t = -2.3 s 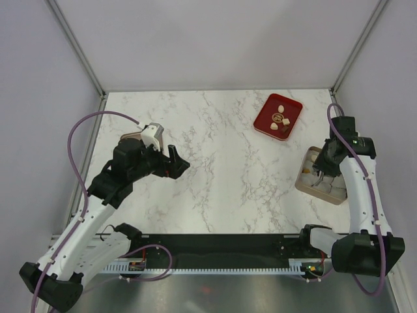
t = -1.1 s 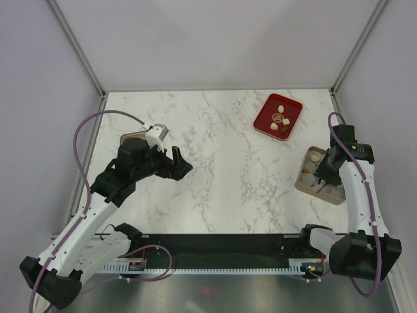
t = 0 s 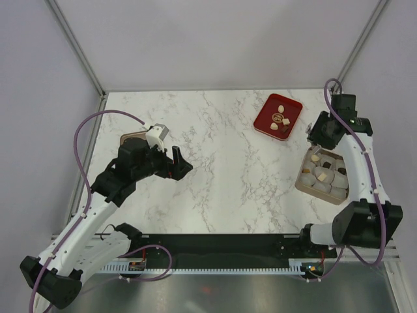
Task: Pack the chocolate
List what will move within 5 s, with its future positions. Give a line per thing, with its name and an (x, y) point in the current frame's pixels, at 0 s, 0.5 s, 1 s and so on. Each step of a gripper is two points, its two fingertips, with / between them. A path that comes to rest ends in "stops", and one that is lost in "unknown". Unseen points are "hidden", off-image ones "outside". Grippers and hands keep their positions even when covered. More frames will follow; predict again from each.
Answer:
small metal tongs: (313, 138) (292, 119) (291, 119) (291, 124) (291, 130) (297, 132) (322, 140) (334, 161) (336, 175) (335, 184) (333, 184)
robot's right gripper: (309, 140)/(318, 144) (287, 117)/(298, 118) (286, 123)/(297, 123) (286, 128)/(297, 128) (287, 134)/(294, 133) (290, 132)/(296, 132) (319, 142)/(325, 144) (332, 167)/(338, 171) (337, 176)/(343, 180) (333, 185)/(339, 189) (330, 184)/(338, 189)

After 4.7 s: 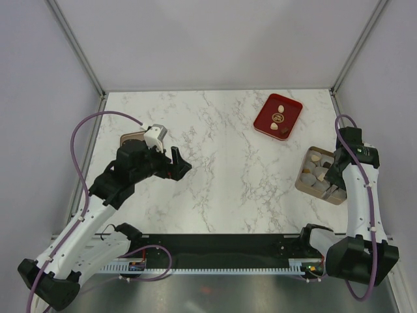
small metal tongs: (334, 186) (333, 182) (335, 169) (326, 149) (296, 126) (286, 116) (285, 118) (286, 119) (290, 122) (304, 149) (313, 171)
robot's right gripper: (332, 185)/(339, 189) (330, 184)/(338, 190) (331, 177)/(340, 183) (323, 148)/(333, 153) (291, 128)/(301, 131) (282, 117)/(292, 118) (281, 120)/(290, 120) (282, 120)/(289, 120) (288, 120)/(294, 120) (300, 149)/(307, 150) (311, 173)/(318, 175)

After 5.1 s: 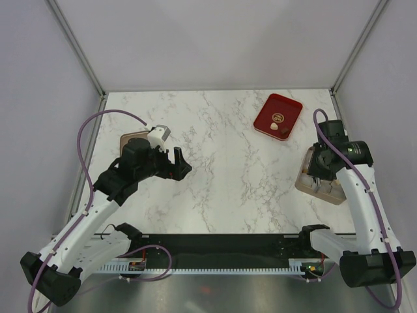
small metal tongs: (315, 174) (315, 183) (314, 186) (313, 177) (311, 162) (309, 147) (298, 138) (286, 132) (284, 134) (282, 135) (281, 139)
robot's right gripper: (311, 175)/(318, 177) (309, 184)/(316, 186) (306, 184)/(314, 188) (306, 184)/(315, 188) (307, 180)/(317, 184) (309, 154)/(319, 157) (290, 137)/(299, 140) (281, 135)/(290, 139) (279, 136)/(288, 140) (277, 136)/(286, 139) (277, 137)/(284, 140)

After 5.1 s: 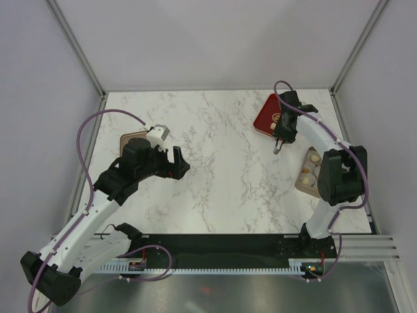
brown rectangular chocolate: hidden hidden (252, 123) (234, 130) (233, 130) (230, 129) (222, 129) (218, 130) hidden hidden hidden
small metal tongs: (281, 140) (281, 142) (283, 129) (271, 123) (245, 137) (239, 136) (232, 135) (227, 136) (223, 140) (225, 146) (253, 149)
robot's left gripper: (169, 161)/(189, 166) (170, 162)/(190, 166) (176, 172)/(194, 174) (174, 173)/(194, 174) (167, 179)/(187, 181) (165, 176)/(186, 178) (164, 175)/(184, 177) (165, 175)/(185, 177) (165, 175)/(185, 177) (165, 175)/(186, 178) (172, 187)/(191, 188)
robot's right gripper: (277, 139)/(284, 142) (277, 142)/(283, 144) (282, 129)/(287, 131) (267, 121)/(274, 123) (243, 142)/(253, 143) (234, 139)/(244, 141) (226, 137)/(236, 138) (221, 135)/(231, 135) (216, 141)/(226, 141) (219, 145)/(224, 144) (243, 144)/(249, 145)

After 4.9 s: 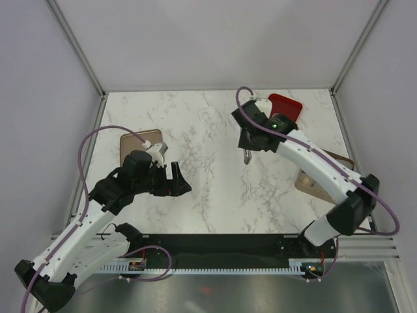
small metal tongs: (248, 147) (289, 169) (307, 180) (311, 190) (313, 195) (313, 196) (313, 195) (315, 193) (315, 175) (303, 132) (282, 127)
robot's left gripper: (172, 187)/(191, 188) (174, 193)/(193, 192) (173, 198)/(192, 197) (172, 199)/(191, 199) (173, 201)/(192, 201) (173, 201)/(192, 202) (172, 199)/(192, 201) (172, 198)/(192, 201) (172, 195)/(193, 198) (172, 193)/(193, 196) (172, 192)/(193, 195)
robot's right gripper: (243, 144)/(249, 145) (283, 165)/(289, 168) (304, 178)/(308, 183) (305, 188)/(309, 193) (307, 192)/(311, 197) (309, 192)/(312, 198) (312, 191)/(314, 197) (312, 189)/(315, 197) (317, 172)/(320, 181) (293, 130)/(301, 135) (275, 131)/(286, 131)

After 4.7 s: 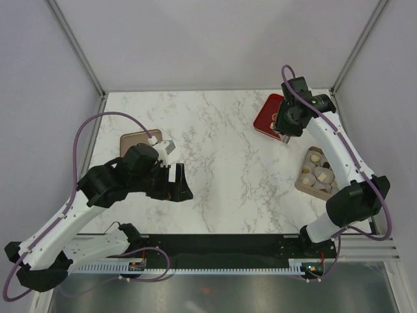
small metal tongs: (284, 128) (280, 126) (281, 125) (281, 127) (281, 135) (284, 137) (284, 136) (285, 134) (299, 137) (308, 159) (313, 177)
robot's left gripper: (172, 193)/(192, 195) (172, 192)/(193, 195) (173, 193)/(194, 196) (175, 193)/(196, 197) (176, 193)/(197, 196) (176, 193)/(197, 196) (177, 193)/(198, 196) (180, 191)/(200, 195) (181, 192)/(201, 195) (185, 190)/(205, 195) (185, 189)/(204, 195)
robot's right gripper: (278, 131)/(288, 134) (275, 131)/(286, 130) (274, 131)/(285, 130) (276, 129)/(286, 127) (276, 135)/(286, 133) (277, 141)/(286, 140) (279, 138)/(286, 137) (281, 136)/(287, 137) (297, 137)/(303, 140) (309, 161)/(314, 167) (318, 178)/(321, 184)

